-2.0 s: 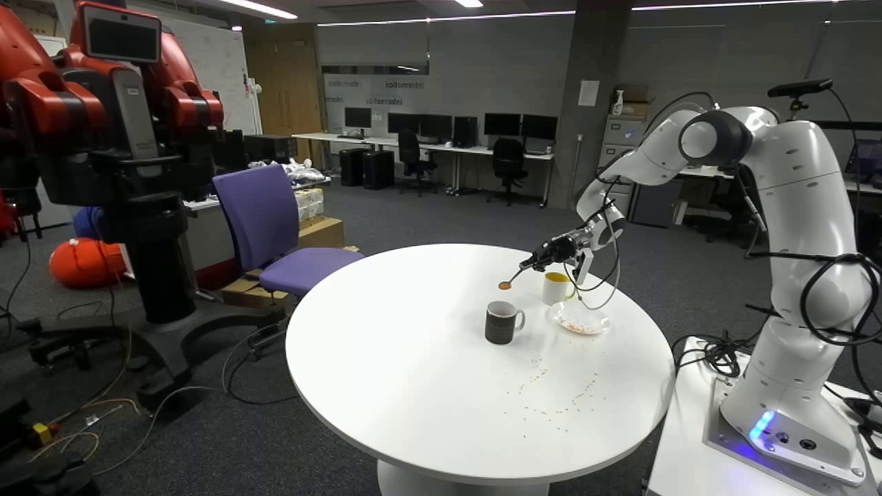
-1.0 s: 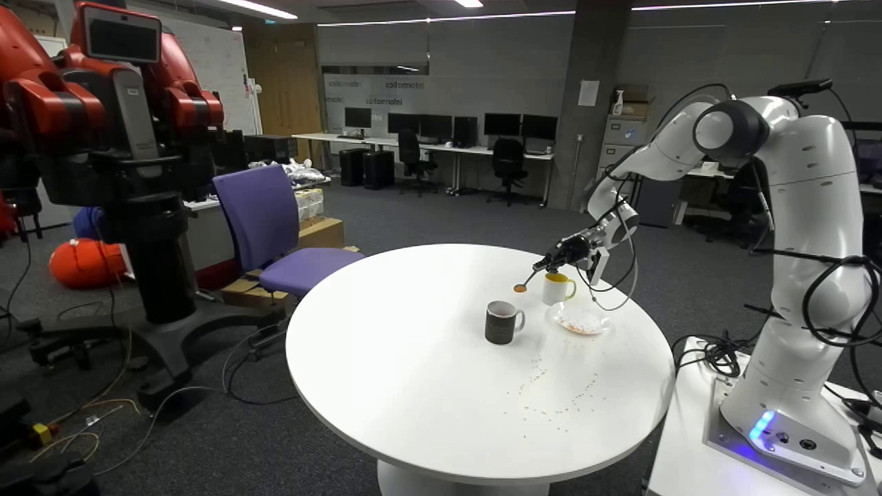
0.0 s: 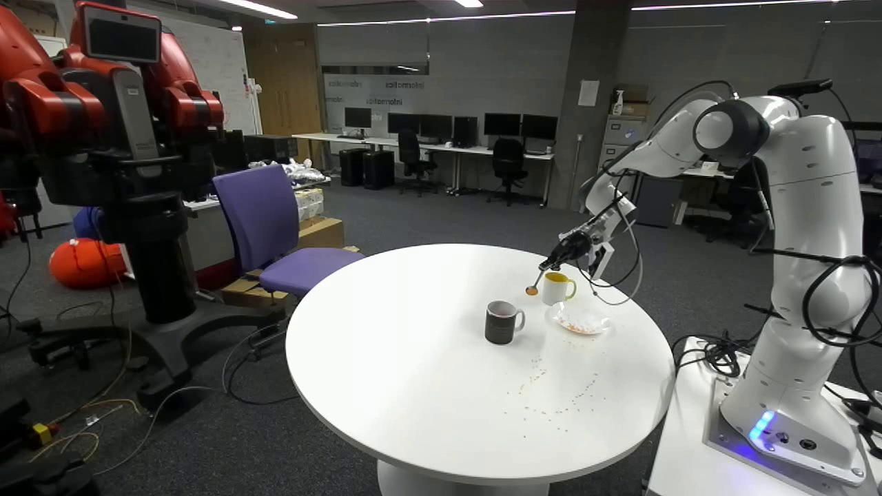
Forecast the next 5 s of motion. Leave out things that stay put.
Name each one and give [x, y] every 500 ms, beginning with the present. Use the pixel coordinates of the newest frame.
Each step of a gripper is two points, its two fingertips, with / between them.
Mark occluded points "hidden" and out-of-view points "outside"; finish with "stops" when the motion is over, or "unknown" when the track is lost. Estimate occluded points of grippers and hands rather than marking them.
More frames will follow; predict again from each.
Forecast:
metal spoon: [536, 280] [541, 276] [545, 272] [549, 269] [549, 265] [547, 266] [541, 271] [535, 273] stops
orange lentils: [532, 291] [537, 287] [542, 282] [546, 278] [548, 276] [548, 277] [543, 282] [537, 284] stops
gripper: [541, 271]/[542, 270] [542, 265]/[542, 264] [545, 261]/[545, 260] [547, 261]/[548, 260] [547, 254]/[548, 253] [544, 256]/[544, 255] [539, 260]/[539, 259] [532, 261]/[533, 261] stops

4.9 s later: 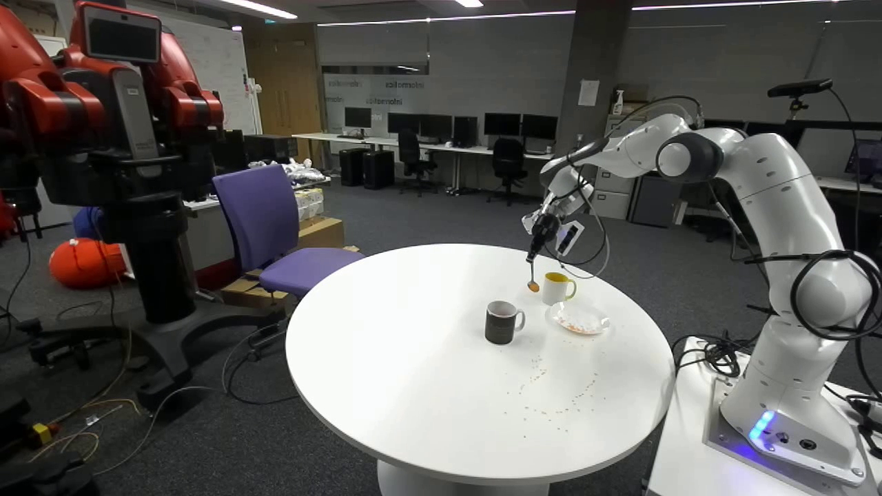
metal spoon: [532, 276] [535, 276] [538, 278] [546, 279] [555, 278] [563, 276] [570, 276] [575, 274] [579, 274] [583, 274] [587, 274]
orange lentils: [533, 287] [536, 287] [540, 289] [549, 291] [560, 289] [569, 287] [578, 286] [583, 284] [588, 284] [593, 284] [598, 284]
gripper: [529, 263]/[530, 262] [530, 264]/[531, 263] [534, 264]/[534, 264] [540, 266]/[541, 265] [547, 265]/[548, 265] [552, 264]/[553, 263] [557, 264]/[557, 263] [562, 263]/[563, 262] [566, 264]/[566, 263] [571, 263]/[571, 263] [574, 264]/[574, 264]

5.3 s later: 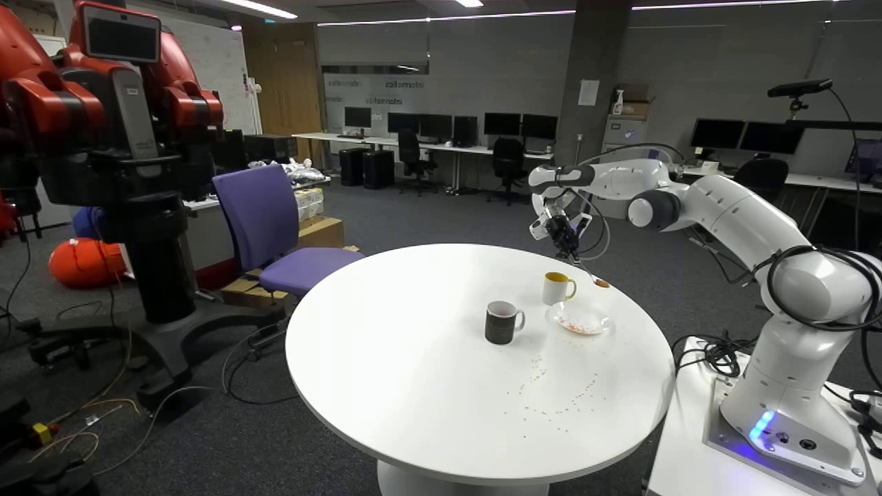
metal spoon: [590, 274] [591, 274] [590, 274] [587, 278] [587, 281] [585, 282] [580, 284] [576, 285] [572, 284] [568, 284] [564, 281]
orange lentils: [601, 284] [601, 284] [599, 284] [597, 288] [596, 292] [594, 292] [589, 294] [584, 295] [580, 296] [575, 297] [572, 306]
gripper: [577, 265]/[578, 264] [577, 264]/[578, 264] [577, 264]/[578, 264] [576, 267]/[576, 266] [575, 271]/[576, 271] [574, 271]/[574, 270] [571, 272]/[571, 271] [567, 272]/[567, 272] [563, 272]/[564, 271] [561, 271]/[561, 271] [557, 269]/[558, 268]

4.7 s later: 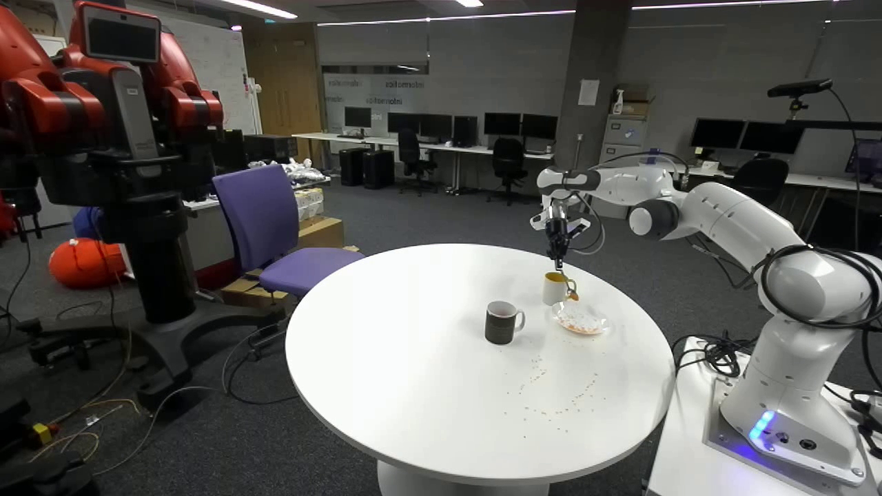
metal spoon: [566, 284] [562, 280] [560, 278] [558, 278] [558, 278] [557, 278] [555, 274] [558, 268] [557, 262] [557, 256] [555, 249]
orange lentils: [573, 298] [572, 313] [573, 324] stops
gripper: [559, 271]/[560, 270] [555, 267]/[555, 266] [552, 265]/[553, 264] [551, 264]/[551, 264] [549, 265]/[549, 264] [548, 264]/[549, 264] [547, 259]/[547, 258] [550, 254]/[550, 254] [551, 249]/[551, 249] [549, 241]/[549, 241] [549, 236]/[549, 236]

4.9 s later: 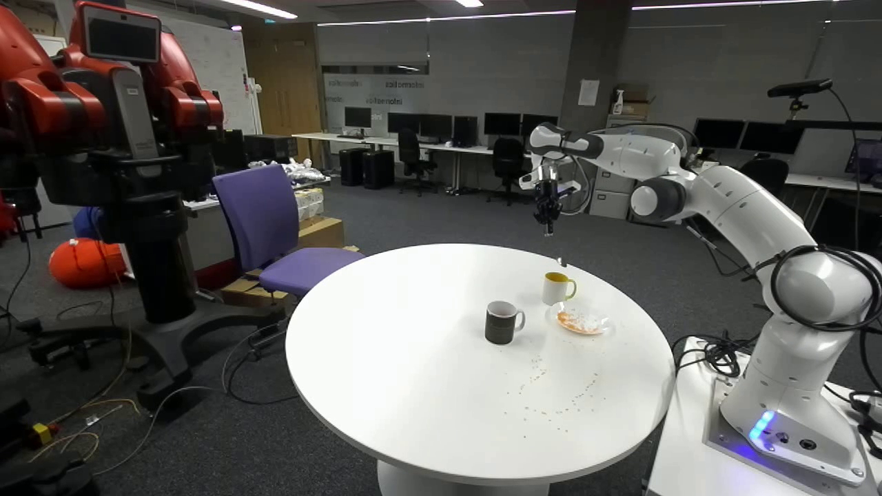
metal spoon: [557, 249] [546, 247] [515, 249] [493, 269] [495, 277] [500, 284] [504, 292] [502, 299] [499, 305] stops
gripper: [549, 236]/[549, 236] [540, 233]/[541, 233] [510, 234]/[511, 233] [488, 254]/[488, 253] [489, 261]/[489, 261] [499, 269]/[499, 269] [495, 278]/[495, 278] [489, 282]/[490, 282] [488, 284]/[489, 284] [486, 285]/[491, 282] [488, 279]/[499, 274]

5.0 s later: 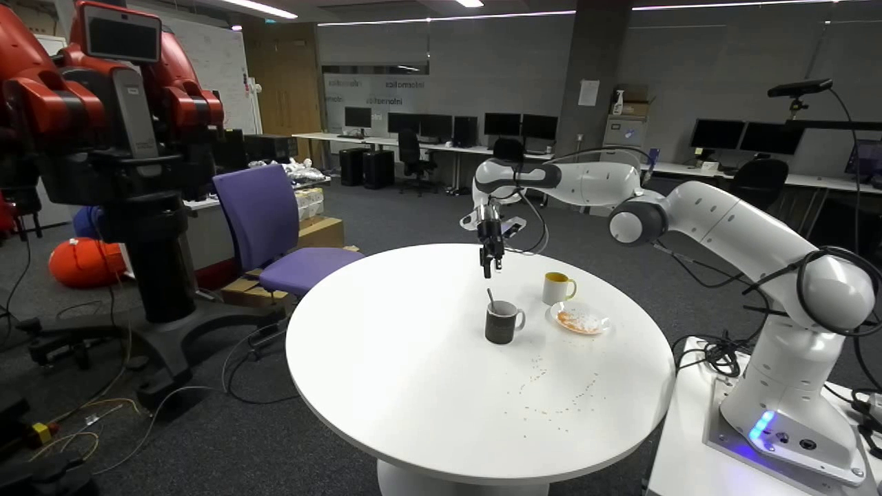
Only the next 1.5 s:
gripper: [488, 279]/[499, 274] [497, 248]/[506, 246] [507, 217]/[516, 218] [514, 190]/[523, 193]

